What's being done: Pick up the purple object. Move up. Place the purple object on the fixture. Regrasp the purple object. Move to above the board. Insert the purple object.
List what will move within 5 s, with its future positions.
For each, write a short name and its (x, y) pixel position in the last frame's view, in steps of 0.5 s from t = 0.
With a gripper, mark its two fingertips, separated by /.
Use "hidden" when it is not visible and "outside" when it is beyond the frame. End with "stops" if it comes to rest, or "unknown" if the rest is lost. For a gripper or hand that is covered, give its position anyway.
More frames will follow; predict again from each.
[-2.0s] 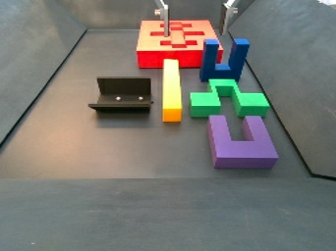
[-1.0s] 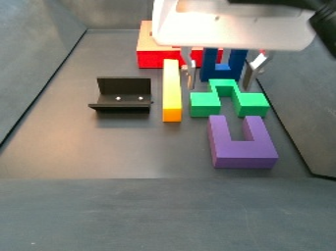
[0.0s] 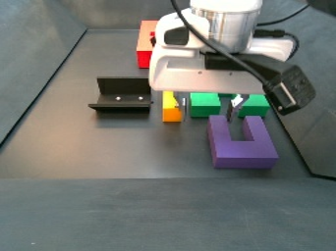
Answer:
purple U-shaped block: (241, 144) (241, 144) (241, 144) (238, 144) (237, 143) (237, 142) (239, 138) (241, 120) (215, 99) (190, 78) (167, 62)
gripper: (183, 118)/(225, 120) (188, 122)/(229, 123) (189, 127)/(230, 129) (197, 127)/(223, 128) (200, 126)/(218, 126) (201, 125)/(220, 126) (201, 124)/(220, 125) (205, 106)/(225, 107) (182, 85)/(203, 86) (156, 57)/(177, 59) (137, 43)/(157, 46)

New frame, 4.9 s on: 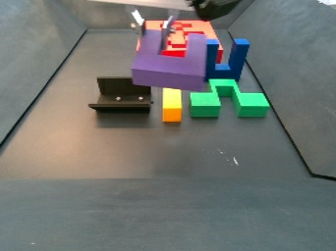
purple U-shaped block: (170, 61) (156, 65) (142, 68) (132, 70) (124, 72) (117, 77) (118, 81) (119, 82) stops
gripper: (140, 43)/(161, 46) (122, 47)/(142, 52) (117, 51)/(136, 54) (109, 44)/(127, 46) (98, 51)/(116, 53) (91, 58)/(108, 60) (93, 61)/(110, 63) (85, 62)/(123, 65) (75, 49)/(115, 51) (55, 29)/(99, 26) (55, 31)/(99, 26)

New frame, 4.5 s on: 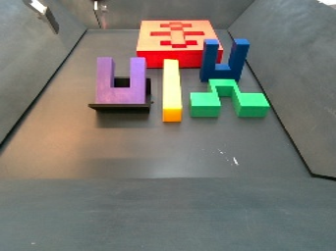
gripper: (55, 29)/(99, 26) (55, 31)/(99, 26) (60, 34)/(103, 32) (70, 45)/(112, 45) (76, 52)/(117, 51) (79, 63)/(119, 62) (83, 71)/(122, 70) (86, 72)/(124, 72) (96, 72)/(114, 72) stops

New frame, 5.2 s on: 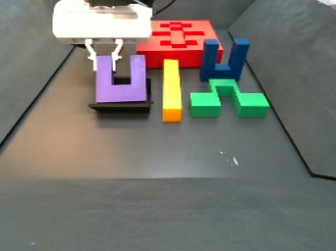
purple U-shaped block: (121, 81) hidden hidden hidden hidden hidden hidden hidden (179, 0) (179, 2) (179, 5)
gripper: (96, 71)/(113, 71) (81, 16)/(102, 16) outside outside outside outside outside outside outside outside outside

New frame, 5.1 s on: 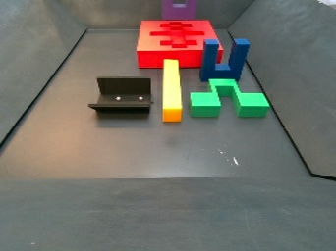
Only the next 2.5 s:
purple U-shaped block: (179, 5) (177, 10) (177, 12) (177, 13) (177, 16) (177, 21)
gripper: outside outside outside/(170, 0) (157, 0)/(169, 1) (159, 5)/(171, 5) (159, 12)/(171, 12)

